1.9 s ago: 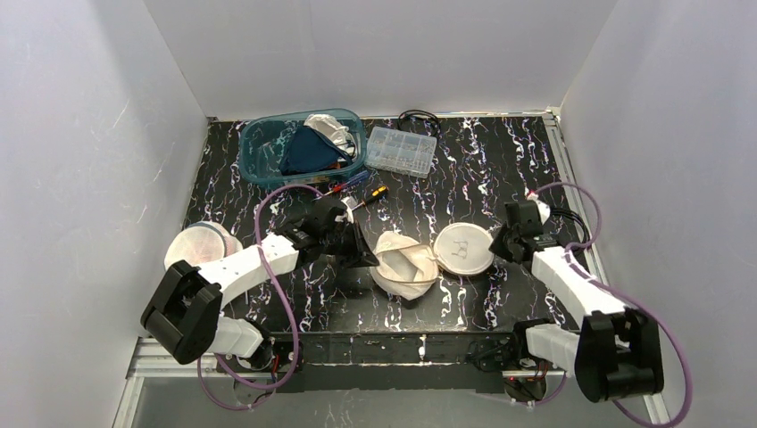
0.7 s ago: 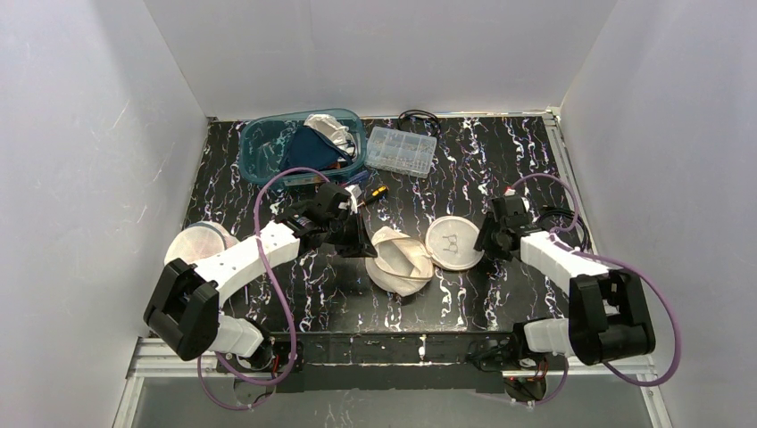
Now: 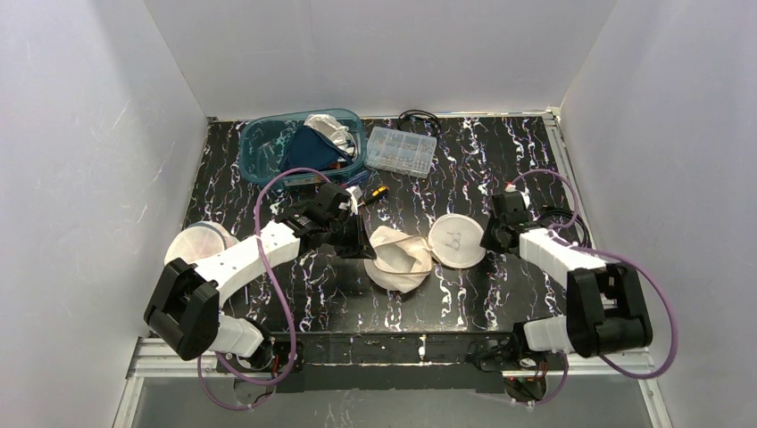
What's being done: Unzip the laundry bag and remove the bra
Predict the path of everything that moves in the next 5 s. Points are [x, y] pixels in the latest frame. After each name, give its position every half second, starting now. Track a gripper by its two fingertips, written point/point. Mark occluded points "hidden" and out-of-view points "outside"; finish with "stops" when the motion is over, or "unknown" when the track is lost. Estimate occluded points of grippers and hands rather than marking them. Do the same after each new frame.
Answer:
beige round laundry bag with bra logo: [423, 252] [420, 250] [421, 253] [421, 253] [419, 250] [420, 249] [421, 248] [414, 253] stops
robot's left gripper: [375, 256]/[375, 256] [380, 249]/[382, 249] [375, 241]/[391, 238] [367, 265]/[377, 263] [367, 268]/[373, 267] [368, 265]/[373, 265] [368, 265]/[374, 264] [366, 261]/[379, 259] [362, 240]/[389, 229] [381, 225]/[404, 204] [392, 214]/[411, 194]
robot's right gripper: [487, 243]/[487, 243] [476, 206]/[476, 206] [464, 216]/[468, 216] [464, 262]/[486, 275] [458, 250]/[465, 260] [461, 253]/[461, 253] [475, 246]/[475, 246] [452, 229]/[452, 229] [435, 236]/[435, 236] [432, 237]/[432, 237] [428, 238]/[428, 238]

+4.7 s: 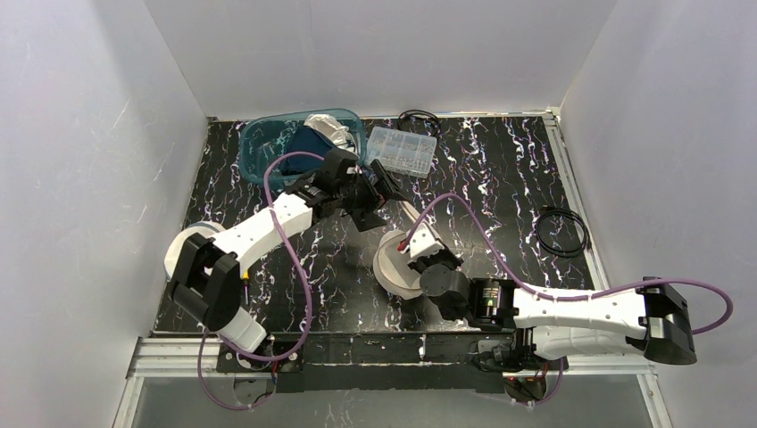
beige round laundry bag with bra logo: [408, 257] [412, 251] [412, 249] [407, 254] [396, 267] [392, 271] [392, 269] [392, 266] [389, 272] stops
robot's left gripper: [387, 222]/[410, 198] [402, 207]/[409, 200] [404, 209]/[404, 208] [394, 225]/[395, 224] [382, 248]/[382, 247] [377, 252]/[377, 252] [377, 252]/[377, 251] [366, 255]/[366, 254] [358, 263]/[359, 263] [354, 267]/[355, 267] [357, 271]/[358, 271]
robot's right gripper: [429, 237]/[429, 237] [427, 238]/[427, 238] [402, 251]/[426, 233] [415, 215]/[446, 214] [421, 240]/[441, 249] [414, 263]/[429, 273] [411, 261]/[418, 268] [415, 256]/[415, 256] [412, 262]/[412, 262] [408, 267]/[408, 267] [410, 272]/[410, 272]

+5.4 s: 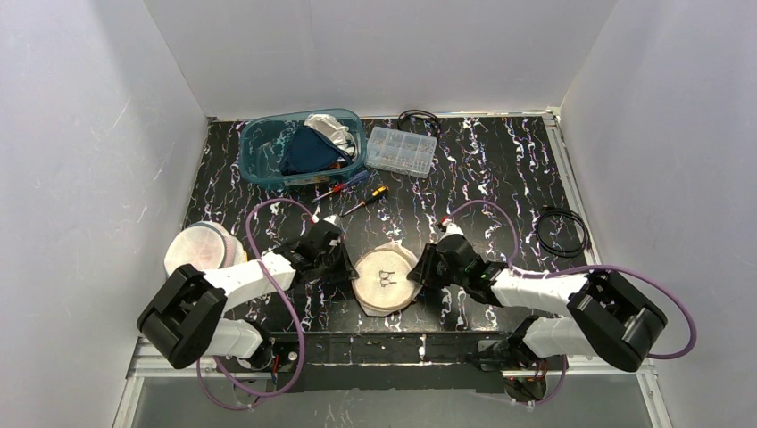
robot's left gripper: [354, 275]/[355, 274] [347, 277]/[351, 275] [359, 277]/[361, 277] [363, 274]/[364, 273] [368, 276]/[369, 276] [358, 274]/[366, 272] [378, 261]/[382, 261] [375, 275]/[377, 274] [371, 276]/[373, 275] [360, 264]/[372, 262] [358, 264]/[370, 263]
robot's right gripper: [410, 275]/[417, 276] [414, 275]/[428, 277] [409, 277]/[427, 278] [413, 275]/[438, 278] [407, 276]/[423, 279] [411, 274]/[435, 277] [401, 272]/[408, 272] [396, 280]/[400, 280] [392, 281]/[402, 281] [392, 273]/[408, 272] [382, 327]/[398, 319]

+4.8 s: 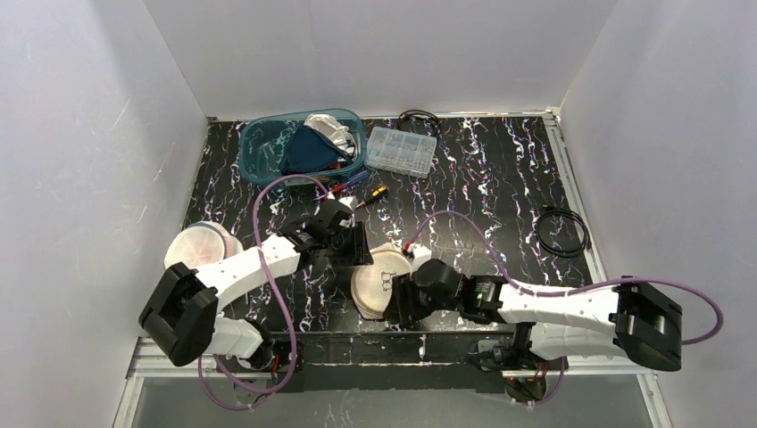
beige round laundry bag with bra logo: [383, 281] [382, 275] [383, 258] [383, 255] [383, 253] [389, 251] stops
robot's left gripper: [359, 262]/[371, 261] [354, 265]/[366, 264] [347, 268]/[359, 267] [341, 266]/[353, 265] [355, 239]/[365, 237] [362, 254]/[365, 254] [370, 259]/[373, 259] [365, 257]/[373, 255] [377, 239]/[381, 238] [371, 253]/[375, 253] [369, 253]/[376, 251]
robot's right gripper: [383, 314]/[399, 308] [386, 312]/[403, 308] [401, 281]/[418, 283] [405, 263]/[426, 267] [397, 267]/[414, 275] [407, 255]/[418, 262] [408, 244]/[424, 253] [421, 254]/[440, 265] [412, 255]/[426, 265] [413, 257]/[419, 261] [418, 259]/[419, 259]

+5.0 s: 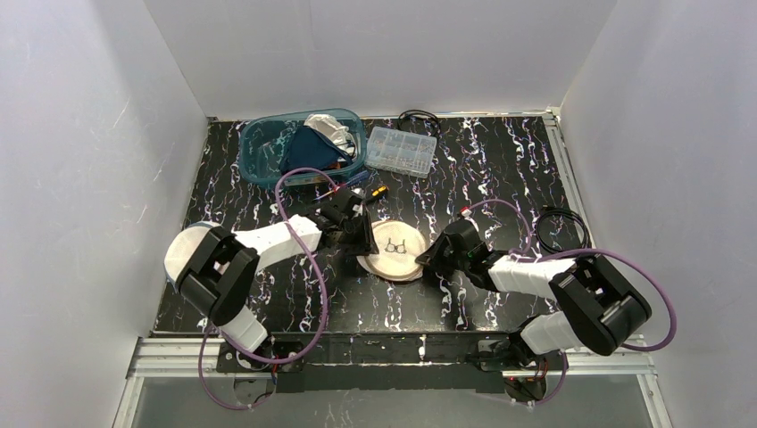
beige round laundry bag with bra logo: [393, 251] [421, 231] [415, 210] [412, 204] stops
robot's left gripper: [369, 252]/[376, 251] [352, 237]/[361, 235] [335, 256]/[345, 255] [335, 259]/[345, 257] [335, 260]/[345, 258] [333, 262]/[343, 260] [326, 267]/[336, 265] [320, 268]/[330, 266] [319, 269]/[330, 267] [273, 258]/[303, 246] [210, 250]/[241, 228]
robot's right gripper: [419, 258]/[420, 259] [448, 238]/[449, 238] [444, 212]/[445, 212] [440, 206]/[441, 207] [433, 202]/[451, 206] [429, 208]/[439, 210] [422, 247]/[426, 247] [415, 229]/[418, 229] [413, 229]/[420, 230] [421, 232]/[440, 230] [418, 265]/[435, 262]

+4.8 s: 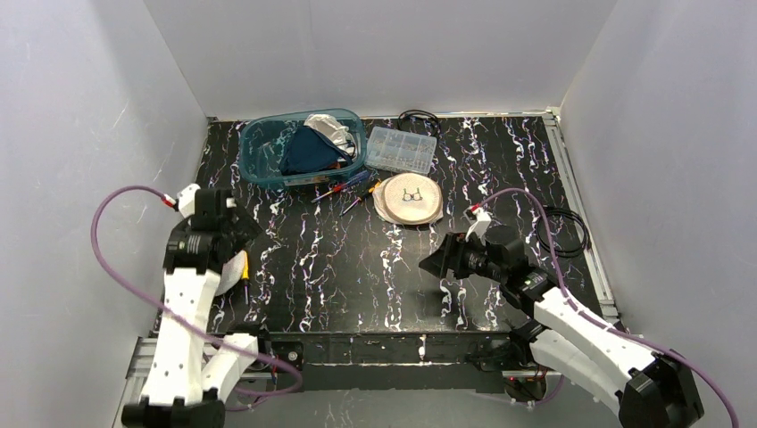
white mesh laundry bag with blue trim: [213, 262] [211, 259] [211, 258] [259, 226] [351, 267] [370, 275] [381, 280] [383, 279] [384, 278] [378, 275] [365, 271]
robot's left gripper: [218, 256]/[249, 231] [200, 249]/[231, 237] [211, 258]/[218, 255] [246, 226]/[247, 226] [330, 259]/[331, 259] [356, 267]/[357, 268] [363, 260]/[374, 287] [345, 256]/[373, 287] [350, 299]/[377, 300] [368, 293]/[387, 283] [353, 279]/[354, 279]
robot's right gripper: [420, 262]/[437, 260] [420, 264]/[435, 259] [421, 267]/[438, 261] [424, 252]/[442, 247] [438, 235]/[461, 232] [449, 238]/[474, 239] [433, 252]/[457, 251] [419, 254]/[440, 256] [413, 255]/[427, 261] [401, 273]/[408, 277] [397, 274]/[418, 276]

